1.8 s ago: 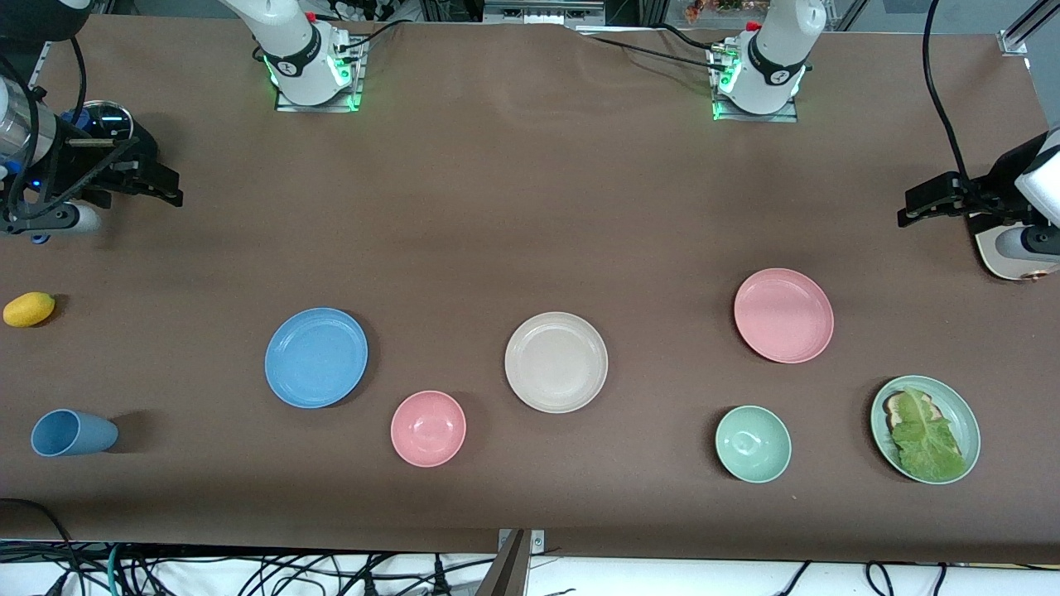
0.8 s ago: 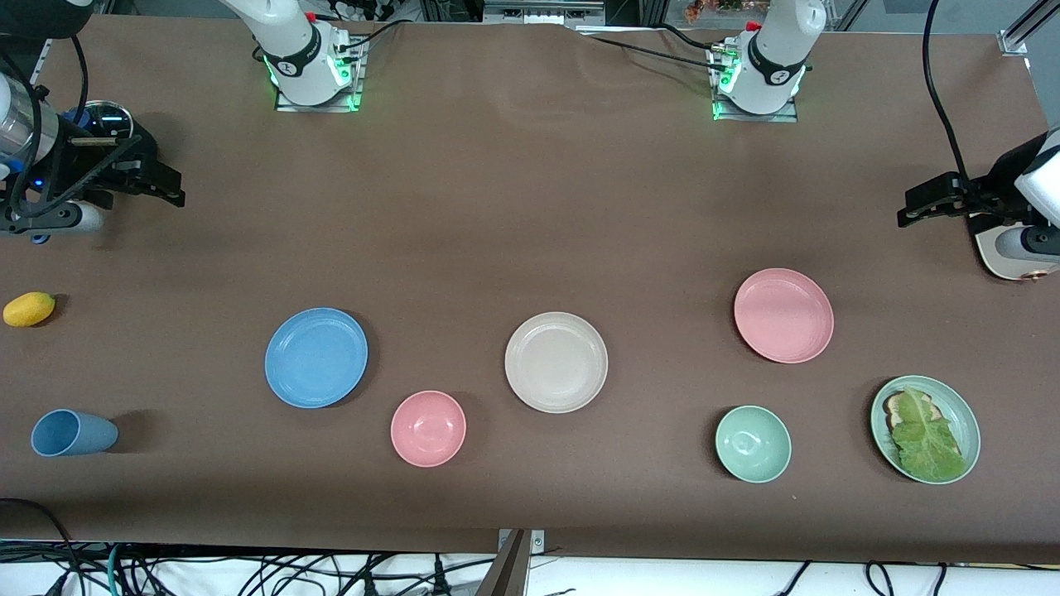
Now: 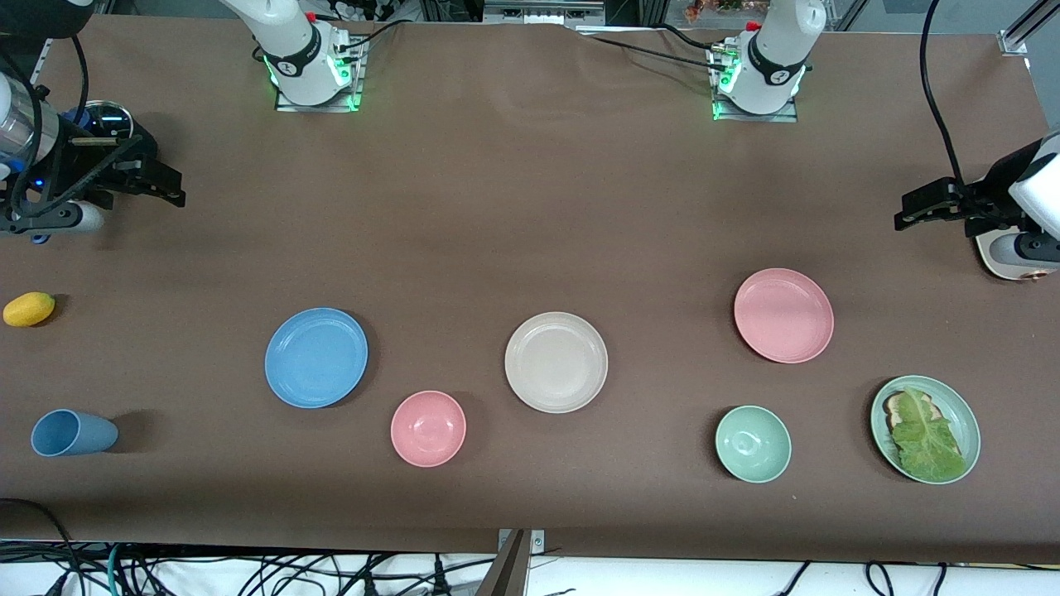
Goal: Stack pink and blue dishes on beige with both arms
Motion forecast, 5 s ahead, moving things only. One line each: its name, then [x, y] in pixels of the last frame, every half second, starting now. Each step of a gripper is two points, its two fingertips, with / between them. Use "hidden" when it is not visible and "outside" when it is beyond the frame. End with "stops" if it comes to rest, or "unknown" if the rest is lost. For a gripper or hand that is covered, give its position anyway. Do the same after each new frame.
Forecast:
robot's left gripper: [898, 223]/[963, 229] [898, 223]/[963, 229] [896, 224]/[961, 230] [878, 240]/[939, 246] [851, 276]/[909, 281] [829, 286]/[883, 292] [827, 309]/[879, 312] [845, 323]/[893, 327] [842, 329]/[887, 333] [825, 329]/[868, 332] [811, 326]/[851, 330]

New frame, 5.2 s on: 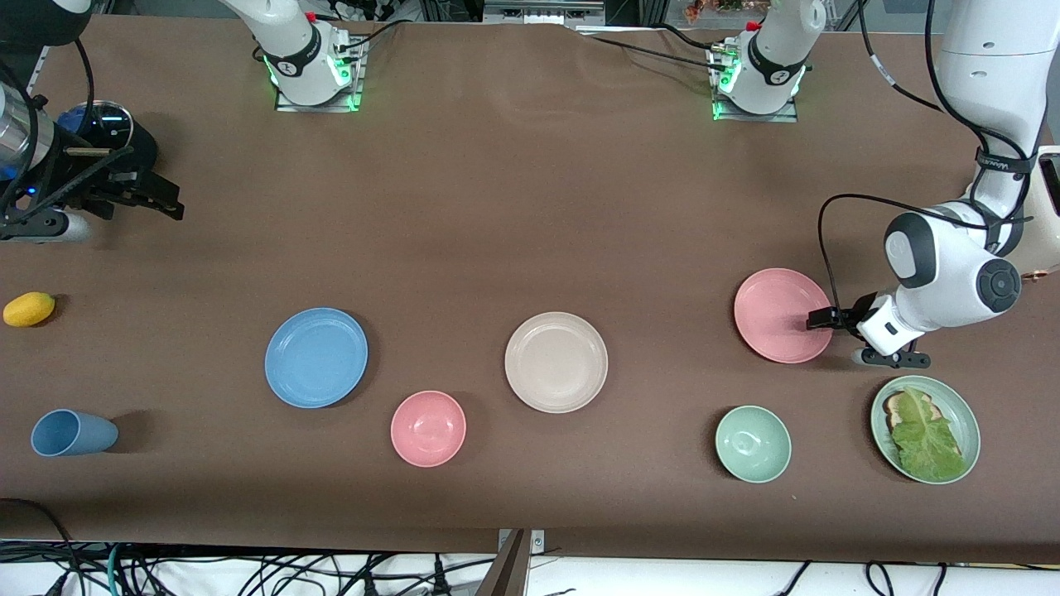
pink plate: [783, 315] [783, 316] [775, 326] [775, 324] [770, 318] [752, 318] [694, 319] [654, 315] [619, 330] [586, 347] [560, 358]
robot's left gripper: [809, 326]/[850, 329] [810, 326]/[838, 328] [819, 327]/[823, 327] [821, 327]/[823, 328] [823, 319]/[825, 319] [801, 318]/[803, 319] [740, 315]/[743, 315] [702, 305]/[704, 305] [669, 310]/[671, 309] [629, 328]/[631, 327] [601, 334]/[604, 333]
robot's right gripper: [114, 214]/[178, 214] [114, 213]/[178, 214] [114, 214]/[178, 214] [120, 221]/[183, 220] [119, 232]/[183, 225] [150, 275]/[209, 269] [191, 325]/[244, 319] [213, 349]/[262, 343] [223, 361]/[269, 357] [237, 361]/[276, 358] [253, 359]/[281, 357]

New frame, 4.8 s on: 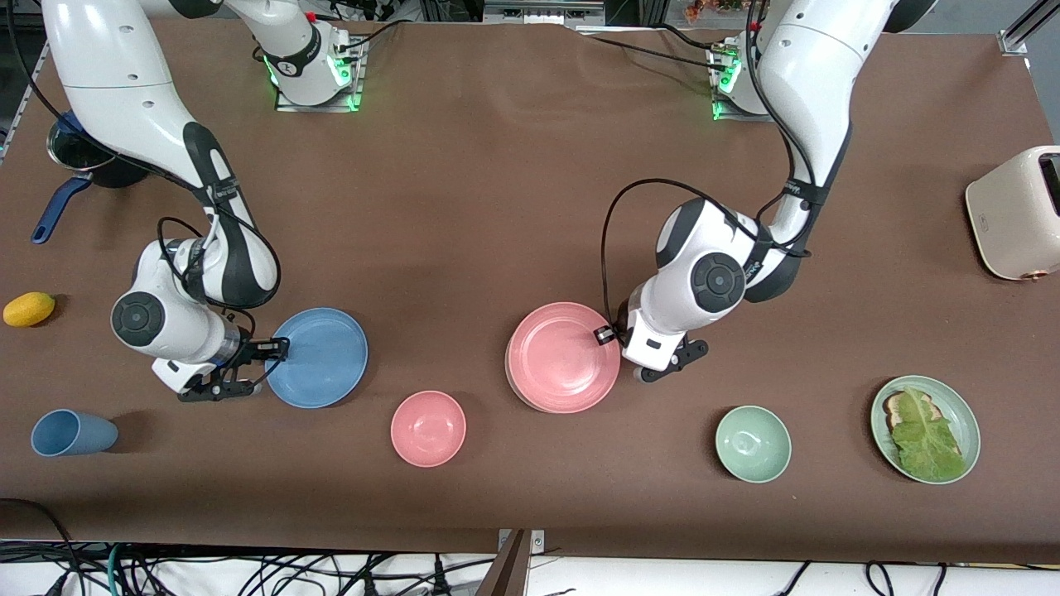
blue plate: [316, 358] [316, 358] [318, 358] [315, 360] [324, 353] [354, 341] [418, 328] [497, 321] [528, 337] [549, 360] [550, 369]
robot's left gripper: [608, 332]/[610, 331] [596, 337]/[598, 336] [597, 341]/[599, 340] [593, 340]/[597, 338] [585, 349]/[615, 336] [618, 345]/[663, 334] [679, 325]/[730, 321] [767, 312]/[821, 315] [812, 288]/[871, 293] [851, 281]/[915, 286] [876, 245]/[944, 251]
robot's right gripper: [247, 360]/[280, 357] [265, 359]/[277, 357] [268, 360]/[273, 360] [261, 364]/[263, 364] [266, 360]/[268, 359] [287, 347]/[290, 347] [359, 328]/[361, 328] [449, 312]/[451, 312] [492, 323]/[494, 324] [498, 344]/[501, 345] [502, 354]/[504, 354]

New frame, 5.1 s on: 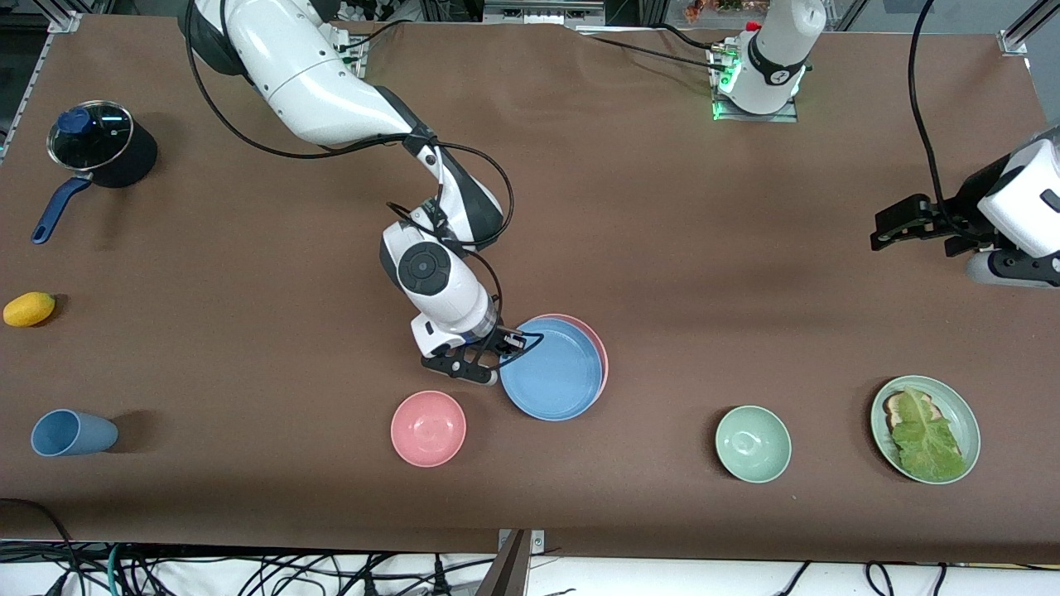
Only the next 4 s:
robot's left gripper: [875, 242]/[943, 248] [888, 238]/[957, 243] [896, 228]/[966, 233] stops
robot's right gripper: [501, 353]/[505, 354] [477, 338]/[502, 346] [387, 335]/[437, 348] [286, 287]/[345, 293] [182, 228]/[246, 228] [118, 171]/[185, 167] [119, 165]/[187, 161] [114, 169]/[182, 164] [111, 168]/[180, 164]

